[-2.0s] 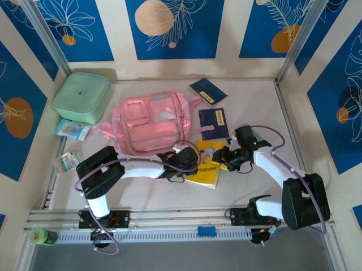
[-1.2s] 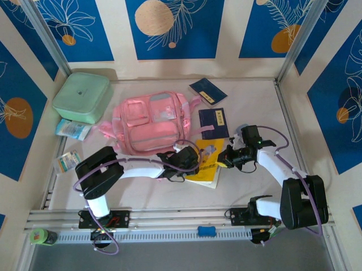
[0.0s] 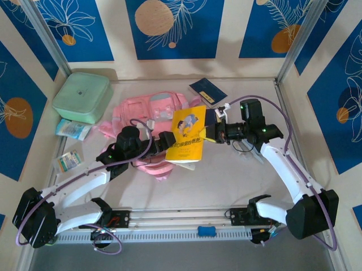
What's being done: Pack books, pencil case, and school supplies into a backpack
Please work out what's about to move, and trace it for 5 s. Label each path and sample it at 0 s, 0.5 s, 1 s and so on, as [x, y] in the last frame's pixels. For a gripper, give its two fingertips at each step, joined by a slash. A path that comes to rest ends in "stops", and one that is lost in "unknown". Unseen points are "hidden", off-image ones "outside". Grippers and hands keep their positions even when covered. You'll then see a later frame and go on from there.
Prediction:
yellow picture book: [187, 136] [182, 133] [181, 130] [181, 126] [177, 127] [180, 126] [192, 127] [203, 130] [206, 131] [201, 136] [191, 143]
left gripper: [174, 136]/[176, 143] [172, 134]/[173, 141] [170, 135]/[171, 139] [171, 133]/[171, 136] [167, 135]/[167, 137] [164, 135]/[165, 140] [161, 141]/[160, 148] [164, 151]/[159, 157] [162, 152]/[159, 155] [159, 142]/[157, 145] [156, 132]/[154, 133]
right gripper: [199, 134]/[200, 137] [197, 133]/[199, 136] [194, 133]/[199, 138] [186, 134]/[197, 145] [187, 136]/[192, 141] [190, 136]/[192, 137] [200, 134]/[202, 136] [209, 138]/[211, 139] [213, 138]/[214, 140] [208, 143]/[209, 144] [199, 149]/[200, 150]

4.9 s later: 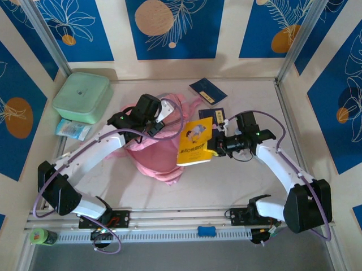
yellow picture book: [195, 142] [167, 150] [157, 135] [158, 133] [159, 130] [159, 129] hidden hidden hidden hidden hidden
pink backpack: [156, 135] [157, 137] [157, 137] [157, 137] [157, 137] [154, 139] [151, 140] [150, 141] [150, 141] [150, 141] [147, 142]
left gripper: [156, 132]/[154, 134] [156, 129]/[154, 131] [155, 129]/[153, 131] [154, 130]/[152, 132] [152, 131]/[151, 133] [150, 140]/[149, 142] [162, 143]/[159, 148] [196, 140]/[194, 143] [209, 136]/[208, 138] [206, 138]/[205, 141] [208, 131]/[207, 133]
right gripper: [203, 148]/[204, 150] [174, 152]/[175, 154] [165, 142]/[170, 145] [168, 142]/[171, 145] [171, 142]/[173, 145] [184, 140]/[186, 142] [210, 131]/[216, 137] [220, 127]/[228, 137] [221, 129]/[230, 138] [221, 121]/[230, 131] [219, 123]/[229, 134]

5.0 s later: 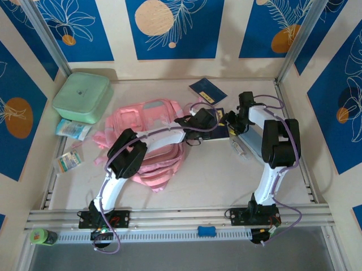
navy book with yellow label: [214, 124] [213, 124] [212, 123] [211, 122] [211, 122] [208, 120] [204, 115] [198, 112] [186, 117] [178, 120] [176, 119]
left gripper: [208, 131]/[207, 133] [207, 129]/[206, 131] [206, 127]/[205, 130] [206, 127]/[205, 129] [206, 127]/[205, 129] [199, 125]/[199, 128] [188, 121]/[190, 126] [178, 117]/[182, 124] [174, 117]/[176, 122] [170, 117]/[171, 120] [168, 117]/[169, 120]
right gripper: [219, 123]/[229, 134] [219, 121]/[229, 132] [218, 118]/[227, 127] [217, 118]/[224, 125] [219, 120]/[222, 123] [217, 118]/[218, 119] [213, 112]/[214, 113] [207, 108]/[208, 109] [195, 113]/[196, 115] [187, 116]/[189, 118] [186, 116]/[188, 118]

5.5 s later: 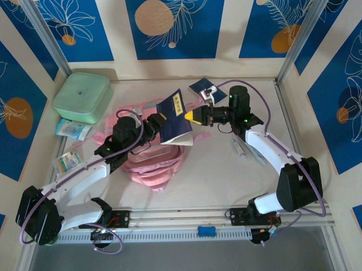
navy book with yellow label: [175, 119] [170, 119] [171, 121] [175, 119] [174, 120] [183, 120] [196, 124] [200, 127] [199, 129] [192, 137] [186, 145]
left gripper: [165, 117]/[166, 120] [164, 116]/[165, 119] [164, 119]/[165, 121] [169, 115]/[170, 118] [167, 117]/[168, 121] [163, 127]/[163, 133] [165, 150]/[160, 157] [170, 156]/[165, 160] [169, 153]/[167, 156] [168, 141]/[166, 143] [166, 129]/[164, 131]
right gripper: [184, 116]/[186, 118] [186, 119]/[187, 121] [186, 123]/[191, 126] [183, 121]/[193, 134] [183, 124]/[187, 129] [192, 124]/[193, 126] [203, 128]/[205, 130] [208, 131]/[209, 133] [206, 134]/[207, 135] [200, 141]/[201, 142] [194, 148]/[195, 150]

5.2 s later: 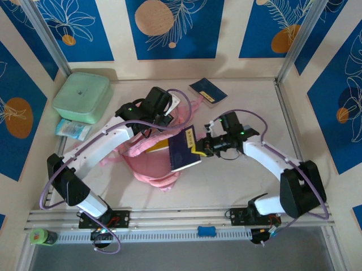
navy book with yellow label: [183, 148] [167, 146] [164, 143] [163, 138] [162, 130] hidden hidden hidden hidden hidden hidden
left gripper: [166, 124]/[164, 126] [163, 123]/[162, 125] [162, 122]/[160, 124] [161, 123]/[159, 124] [160, 124]/[158, 126] [161, 138]/[158, 140] [169, 140]/[165, 146] [172, 138]/[169, 144] [173, 137]/[170, 143] stops
right gripper: [191, 151]/[192, 152] [175, 146]/[178, 149] [173, 154]/[176, 156] [171, 157]/[172, 159] [167, 151]/[169, 153] [207, 126]/[209, 128] [212, 105]/[217, 114] [211, 99]/[217, 112] [210, 101]/[215, 110] [213, 104]/[216, 110] [213, 103]/[216, 109]

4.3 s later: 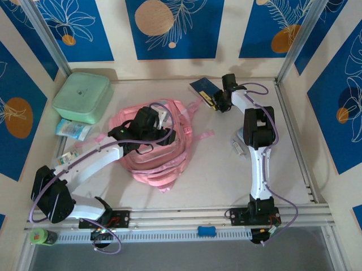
dark teal book with yellow label: [208, 92] [208, 91] [208, 91] [208, 91] [208, 91] [210, 91] [216, 97] [218, 103] [218, 105] [218, 106] [218, 108]
right gripper: [212, 103]/[214, 109] [215, 105]/[218, 112] [209, 99]/[212, 104] [204, 96]/[207, 101] [203, 96]/[206, 99] [205, 97]/[207, 99] [209, 107]/[211, 109] [208, 115]/[211, 116] [208, 106]/[211, 108] stops

